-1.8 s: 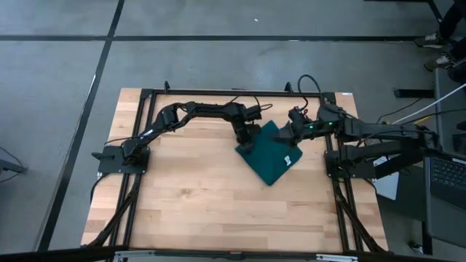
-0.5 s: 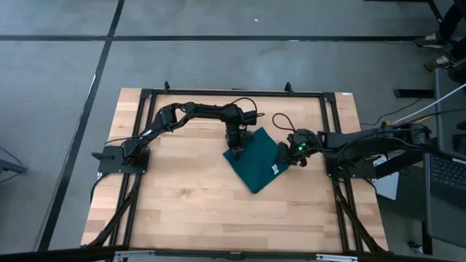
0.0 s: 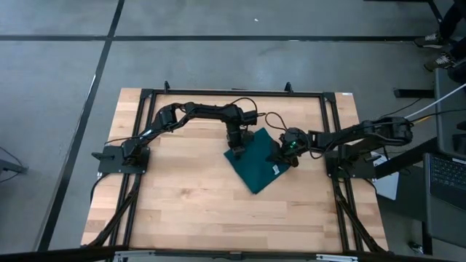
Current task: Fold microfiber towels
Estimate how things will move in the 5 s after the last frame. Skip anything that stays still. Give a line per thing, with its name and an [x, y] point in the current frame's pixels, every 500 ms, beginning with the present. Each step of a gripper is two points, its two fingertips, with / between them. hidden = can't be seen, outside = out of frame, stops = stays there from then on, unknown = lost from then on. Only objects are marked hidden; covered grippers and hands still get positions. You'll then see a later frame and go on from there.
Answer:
robot's left gripper: [236, 160]/[236, 160] [237, 157]/[237, 158] [240, 156]/[240, 156] [240, 156]/[240, 156] [242, 156]/[242, 156] [244, 124]/[244, 124] [228, 138]/[229, 138] [241, 142]/[241, 143] [232, 147]/[233, 147] [232, 142]/[233, 142] [234, 135]/[235, 135]
robot's right gripper: [266, 160]/[271, 163] [265, 166]/[265, 166] [279, 170]/[279, 170] [282, 169]/[290, 175] [274, 152]/[280, 157] [278, 135]/[283, 135] [275, 119]/[279, 118] [274, 120]/[278, 118] [275, 121]/[279, 119] stops

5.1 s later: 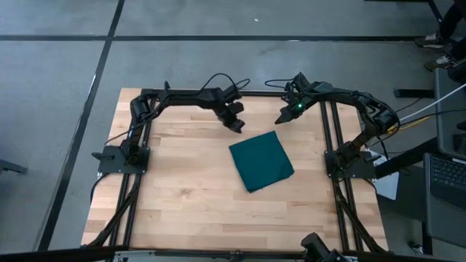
robot's left gripper: [239, 133]/[240, 133] [252, 133]/[252, 133] [245, 144]/[248, 147] [232, 139]/[236, 145] [231, 146]/[236, 150] [233, 151]/[237, 155] [237, 151]/[241, 153] [240, 149]/[243, 151] stops
robot's right gripper: [275, 123]/[279, 122] [275, 123]/[279, 122] [275, 124]/[278, 122] [275, 125]/[279, 124] [276, 126]/[279, 125] [276, 127]/[279, 126] [276, 132]/[280, 131] [270, 131]/[273, 130] [276, 140]/[280, 139] [274, 130]/[278, 128] [274, 134]/[278, 133]

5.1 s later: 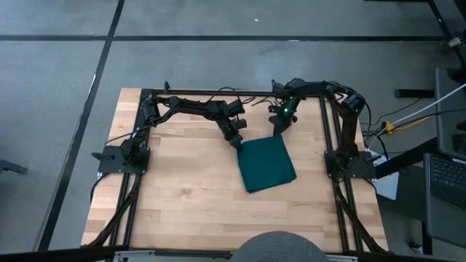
teal microfiber towel: [267, 164] [267, 164] [267, 164] [267, 164] [266, 161] [266, 154] [265, 147] [267, 141] [268, 143] stops
robot's left gripper: [240, 149]/[242, 151] [241, 149]/[242, 152] [241, 149]/[242, 152] [241, 149]/[242, 152] [241, 150]/[242, 152] [240, 150]/[240, 150] [249, 131]/[249, 131] [245, 131]/[245, 131] [245, 131]/[245, 131] [251, 134]/[252, 134] [256, 133]/[256, 135]
robot's right gripper: [274, 136]/[278, 134] [271, 142]/[274, 140] [281, 133]/[286, 130] [275, 134]/[280, 131] [272, 142]/[276, 140] [276, 141]/[276, 141] [276, 128]/[276, 128] [279, 121]/[279, 121] [283, 123]/[283, 123] [286, 132]/[287, 131] [287, 133]/[290, 128]

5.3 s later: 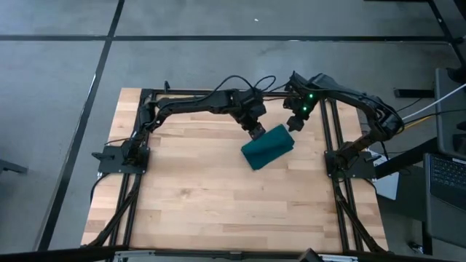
teal microfiber towel: [267, 147] [267, 147] [267, 147] [271, 156] [273, 159] [272, 160] [272, 150] stops
robot's left gripper: [262, 134]/[263, 135] [253, 124]/[254, 125] [261, 147]/[261, 147] [276, 160]/[276, 160] [274, 143]/[274, 143] [271, 164]/[272, 164] [271, 142]/[271, 142] [258, 76]/[258, 76] [232, 61]/[233, 61] [171, 46]/[172, 47] [111, 65]/[111, 65]
robot's right gripper: [290, 132]/[293, 126] [277, 120]/[277, 120] [270, 142]/[270, 142] [285, 162]/[285, 162] [282, 146]/[282, 146] [279, 157]/[279, 157] [280, 144]/[280, 144] [286, 113]/[287, 109] [292, 102]/[293, 96] [301, 104]/[300, 95] [345, 113]/[347, 101]

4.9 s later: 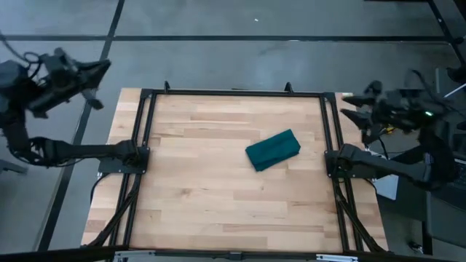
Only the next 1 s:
robot's left gripper: [118, 59]/[118, 59] [101, 88]/[101, 88] [139, 100]/[139, 101]
robot's right gripper: [336, 110]/[337, 98] [346, 123]/[348, 114] [308, 117]/[310, 111]

